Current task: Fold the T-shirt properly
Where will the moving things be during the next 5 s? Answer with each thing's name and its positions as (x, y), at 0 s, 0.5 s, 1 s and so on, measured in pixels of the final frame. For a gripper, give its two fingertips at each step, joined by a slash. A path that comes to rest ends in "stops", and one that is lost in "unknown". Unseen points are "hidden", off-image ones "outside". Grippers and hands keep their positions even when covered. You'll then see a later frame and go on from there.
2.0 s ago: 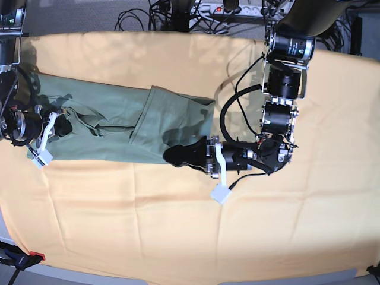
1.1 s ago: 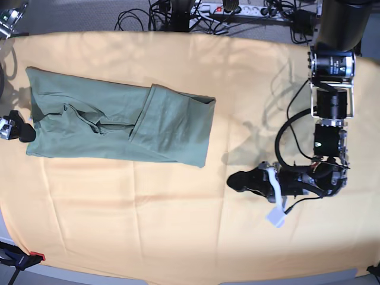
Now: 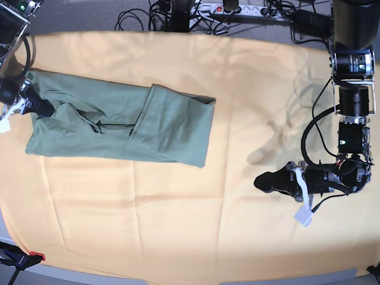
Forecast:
green T-shirt: (122, 121) (109, 122) (104, 122) (114, 124) (128, 125) (142, 127) (148, 127) (149, 125) (151, 123) stops
robot's left gripper: (258, 185)/(258, 185) (260, 187)/(259, 187) (260, 187)/(260, 187) (260, 187)/(260, 187) (260, 186)/(260, 186) (259, 181)/(259, 181) (259, 181)/(259, 181) (259, 180)/(259, 179) (263, 180)/(263, 179) stops
robot's right gripper: (49, 118)/(48, 117) (33, 126)/(33, 126) (23, 139)/(22, 139) (68, 139)/(67, 140) (135, 130)/(134, 132) (176, 123)/(175, 125) (204, 107)/(192, 130) (192, 114)/(178, 136) (196, 124)/(183, 146) (160, 122)/(145, 141) (158, 134)/(157, 135)

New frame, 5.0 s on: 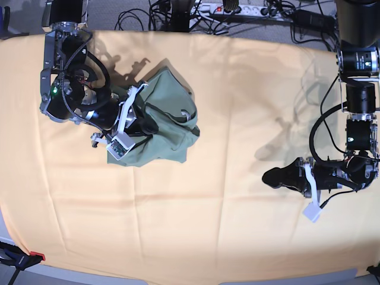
green T-shirt: (153, 122) (157, 121) (161, 123) (161, 124) (161, 124) (161, 125) (163, 126) (167, 126) stops
robot's right gripper: (158, 134)/(157, 135) (184, 158)/(183, 159) (213, 174)/(194, 188) (220, 137)/(206, 159) (210, 83)/(202, 102) (191, 90)/(183, 104) (204, 98)/(204, 99) (229, 100)/(228, 101) (243, 102)/(233, 126) (199, 160)/(199, 160) (207, 162)/(207, 163)

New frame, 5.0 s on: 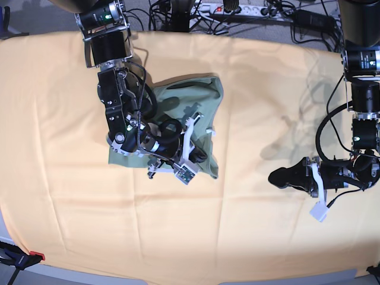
green T-shirt: (166, 124) (166, 124) (166, 124) (167, 124) (167, 124) (168, 124) (168, 123) (169, 129) (170, 135) (170, 135) (172, 132)
robot's left gripper: (272, 181)/(272, 181) (271, 181)/(271, 181) (244, 172)/(244, 172) (174, 104)/(174, 104) (176, 92)/(176, 92) (184, 84)/(184, 84) (195, 87)/(195, 86) (196, 117)/(196, 117) (208, 173)/(208, 173) (218, 215)/(218, 215) (238, 215)/(238, 215)
robot's right gripper: (207, 162)/(207, 163) (230, 187)/(229, 187) (157, 199)/(156, 200) (129, 175)/(128, 176) (132, 170)/(131, 170) (141, 163)/(141, 163) (139, 159)/(138, 159) (139, 137)/(139, 138) (138, 116)/(138, 117) (118, 129)/(118, 129) (131, 116)/(130, 116)

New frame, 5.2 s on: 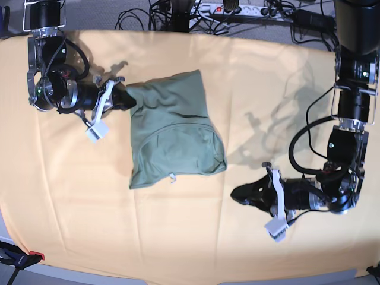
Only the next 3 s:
robot's left gripper: (235, 199)/(235, 199) (232, 184)/(232, 184) (242, 147)/(242, 147) (272, 101)/(272, 100) outside outside outside
robot's right gripper: (137, 105)/(136, 105) (122, 111)/(121, 111) (70, 117)/(70, 118) (50, 62)/(49, 63) outside outside outside

